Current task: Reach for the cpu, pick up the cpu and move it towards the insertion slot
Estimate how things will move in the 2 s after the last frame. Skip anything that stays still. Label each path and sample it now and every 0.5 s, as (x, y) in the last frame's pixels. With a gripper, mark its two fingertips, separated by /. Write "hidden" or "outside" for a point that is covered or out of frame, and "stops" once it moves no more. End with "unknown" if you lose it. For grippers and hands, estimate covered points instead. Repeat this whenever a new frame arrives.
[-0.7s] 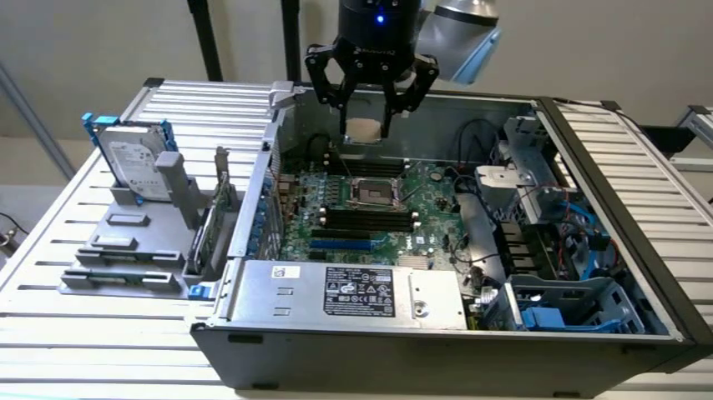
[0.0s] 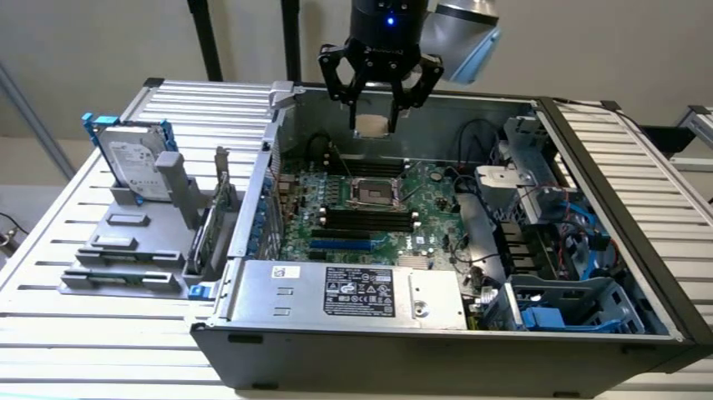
square silver CPU: (371, 127) (375, 120) (381, 116) (386, 115) (389, 115)
gripper: (388, 129)/(354, 126) (392, 122)/(359, 120) (398, 120)/(365, 117) (401, 119)/(369, 116) (405, 119)/(373, 117)

